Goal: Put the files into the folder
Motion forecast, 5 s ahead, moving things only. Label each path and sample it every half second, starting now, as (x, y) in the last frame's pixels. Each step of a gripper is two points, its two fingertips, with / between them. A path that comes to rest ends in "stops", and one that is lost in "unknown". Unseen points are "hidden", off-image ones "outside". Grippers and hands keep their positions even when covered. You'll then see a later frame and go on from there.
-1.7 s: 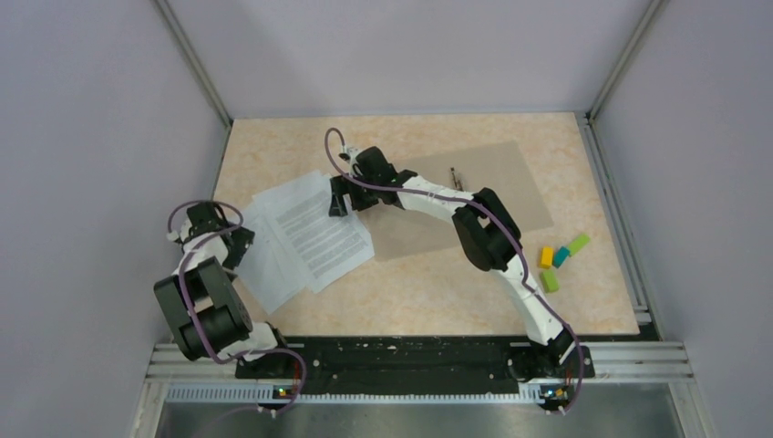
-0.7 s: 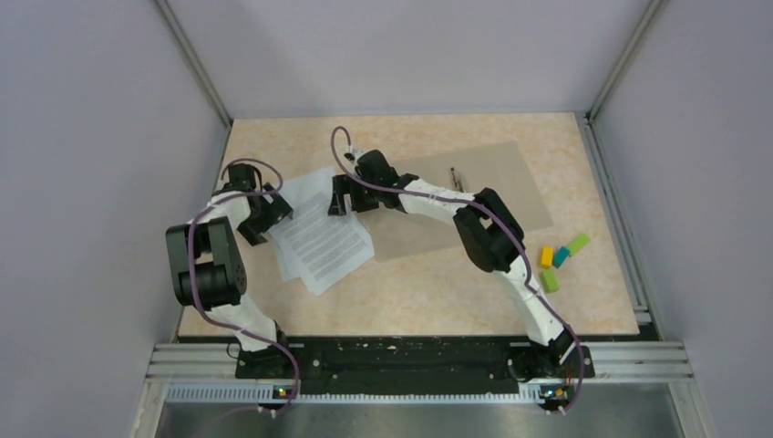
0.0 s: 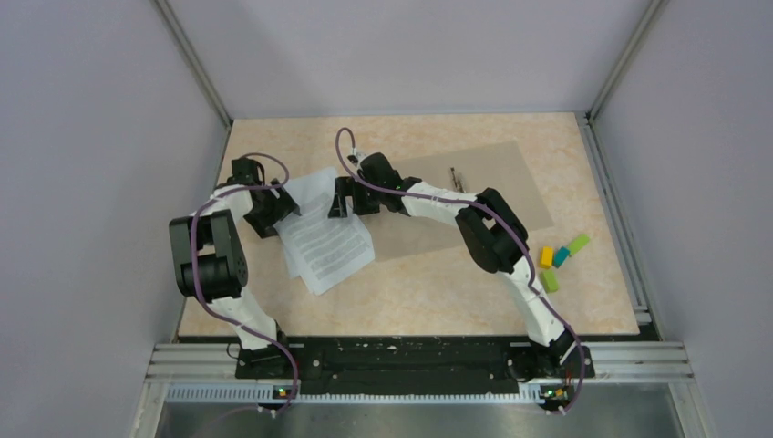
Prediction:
stack of printed white sheets: (320, 231) (323, 234) (326, 236) (343, 197) (367, 163) (378, 156) (382, 158) (383, 169) (379, 208) (392, 243) (382, 226)
robot's left gripper: (281, 233)/(301, 215) (290, 231)/(306, 217) (301, 231)/(304, 228) (313, 189)/(313, 189) (351, 154)/(351, 154) (359, 149)/(359, 149) (360, 150)/(360, 150) (364, 157)/(365, 157) (305, 189)/(329, 179) (360, 223)/(360, 223) (311, 181)/(311, 181)
robot's right gripper: (329, 219)/(351, 215) (328, 221)/(349, 217) (327, 223)/(347, 220) (355, 193)/(373, 192) (395, 143)/(405, 134) (404, 156)/(406, 143) (404, 158)/(405, 151) (396, 163)/(396, 163) (390, 198)/(390, 198) (419, 238)/(419, 238) (365, 207)/(365, 207)

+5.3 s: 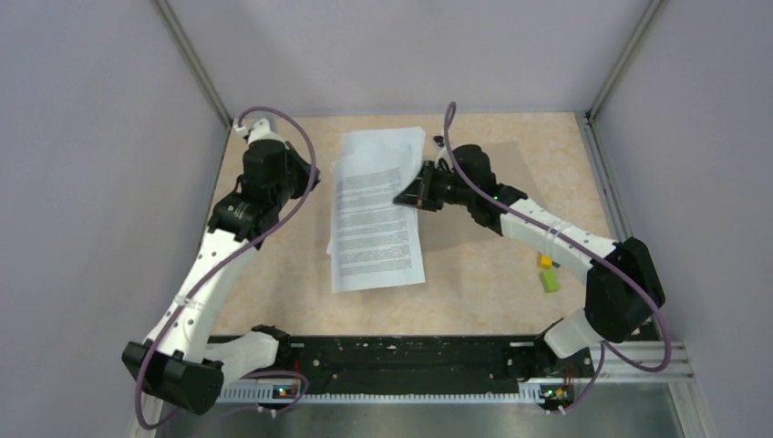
stack of printed white sheets: (378, 209) (396, 232) (410, 253) (400, 251) (405, 233) (408, 209) (407, 179) (420, 170) (432, 166) stops
robot's left gripper: (318, 171)/(318, 171) (379, 226)/(379, 226) (389, 241)/(389, 241) (389, 241)/(389, 241) (373, 228)/(386, 223) (352, 184)/(370, 185) (347, 150)/(364, 168) (371, 138)/(377, 168) (395, 143)/(395, 175) (395, 159)/(397, 173) (394, 143)/(400, 174)
robot's right gripper: (393, 201)/(394, 201) (427, 245)/(427, 245) (433, 242)/(434, 242) (419, 241)/(419, 241) (430, 239)/(431, 239) (423, 211)/(423, 210) (424, 188)/(425, 188) (444, 185)/(445, 185) (456, 183)/(456, 183) (461, 180)/(461, 179) (451, 185)/(451, 184)

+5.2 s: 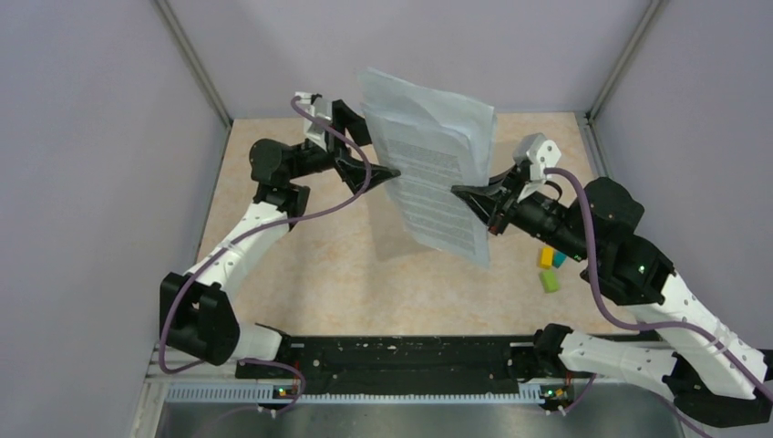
stack of printed white sheets: (431, 166) (436, 163) (435, 172) (430, 190) (429, 190) (427, 194) (426, 203) (426, 208) stops
robot's left gripper: (396, 135)/(399, 169) (400, 152)/(398, 166) (403, 169)/(403, 169) (403, 194)/(403, 194) (402, 196)/(402, 196) (397, 196)/(405, 205) (396, 201)/(406, 211) (395, 203)/(405, 213) (403, 209)/(404, 211) (398, 201)/(408, 213) (401, 202)/(411, 213)
robot's right gripper: (453, 186)/(454, 185) (461, 183)/(461, 182) (454, 184)/(454, 184) (449, 203)/(455, 200) (440, 202)/(449, 198) (441, 204)/(450, 200) (443, 211)/(456, 206) (443, 214)/(456, 208) (443, 213)/(456, 207) (443, 222)/(455, 215) (439, 225)/(451, 218)

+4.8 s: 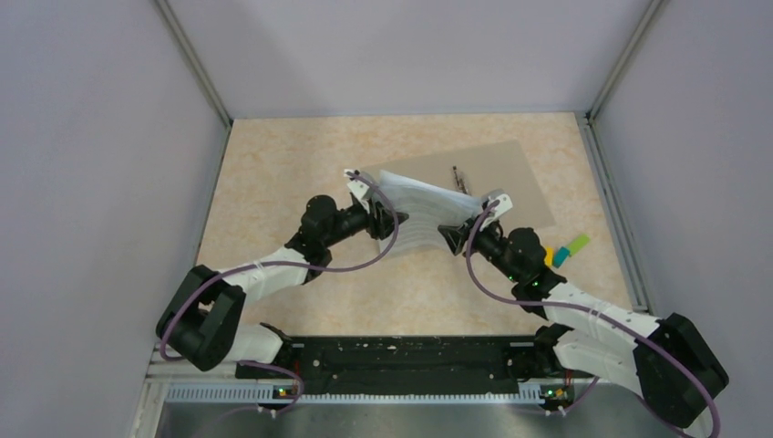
stack of printed white sheets: (426, 215) (428, 211) (426, 191) (497, 147) (523, 156) (525, 159) (526, 160) (518, 163) (474, 181) (454, 186) (432, 199)
translucent folder with metal clip: (454, 198) (454, 198) (454, 198) (454, 198) (454, 198) (454, 198) (448, 202) (425, 214) (381, 244) (374, 246) (374, 246)
robot's left gripper: (398, 203)/(408, 214) (403, 202)/(413, 213) (396, 190)/(412, 205) (403, 136)/(427, 142) (442, 166)/(462, 166) (460, 172)/(472, 172) (462, 182)/(468, 182) (435, 197)/(440, 197) (387, 226)/(392, 226) (379, 224)/(394, 224) (348, 212)/(364, 207)
robot's right gripper: (440, 224)/(453, 217) (440, 223)/(449, 218) (446, 208)/(446, 208) (498, 158)/(499, 158) (522, 168)/(522, 168) (525, 170)/(526, 170) (528, 170)/(529, 170) (521, 172)/(521, 172) (479, 184)/(479, 184) (460, 187)/(461, 187) (430, 197)/(431, 196)

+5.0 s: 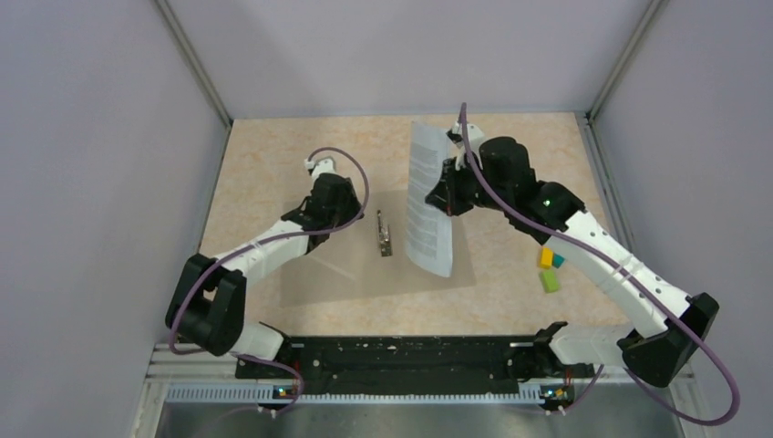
stack of printed white sheets: (430, 200) (420, 232) (425, 240) (423, 239) (421, 241) (422, 241) stops
robot's left gripper: (345, 212)/(362, 207) (346, 224)/(361, 219) (353, 234)/(361, 231) (363, 224)/(368, 223) (372, 221)/(375, 221) (374, 216)/(376, 216) (365, 229)/(368, 228) (372, 232)/(373, 232) stops
robot's right gripper: (427, 198)/(427, 198) (443, 238)/(443, 238) (451, 236)/(451, 236) (446, 232)/(446, 232) (440, 236)/(440, 236) (437, 231)/(437, 230) (436, 226)/(436, 226) (437, 226)/(437, 226) (435, 230)/(444, 225) (435, 222)/(455, 212) (436, 220)/(461, 212)

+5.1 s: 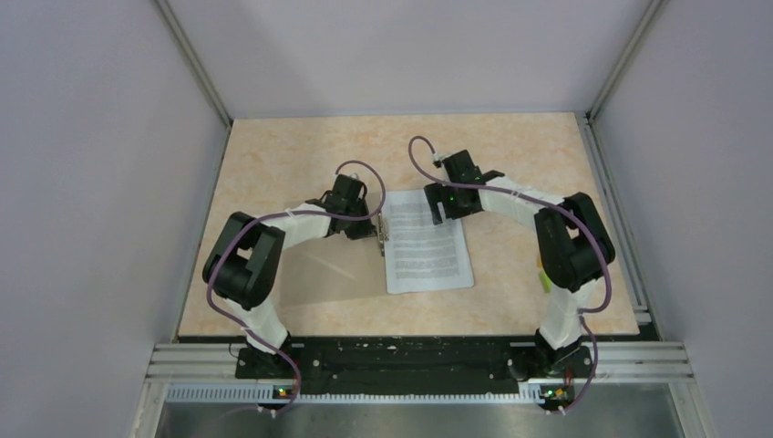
stack of printed white sheets: (428, 241) (428, 241) (428, 241) (428, 241) (428, 241) (428, 241) (428, 241) (428, 241) (429, 241) (432, 236) (435, 226)
robot's left gripper: (376, 233)/(376, 233) (376, 233)/(376, 233) (375, 233)/(377, 232) (354, 234)/(363, 231) (327, 271)/(341, 262) (317, 273)/(331, 261) (314, 274)/(329, 263) (314, 274)/(329, 262) (315, 272)/(329, 260) (319, 269)/(332, 257) (328, 264)/(341, 251)
robot's right gripper: (435, 221)/(461, 213) (433, 220)/(460, 214) (434, 217)/(462, 213) (431, 214)/(459, 209) (381, 230)/(390, 227) (383, 229)/(388, 228) (383, 229)/(387, 228) (386, 229)/(388, 229) (388, 233)/(390, 233) (393, 237)/(394, 237) (398, 226)/(399, 225)

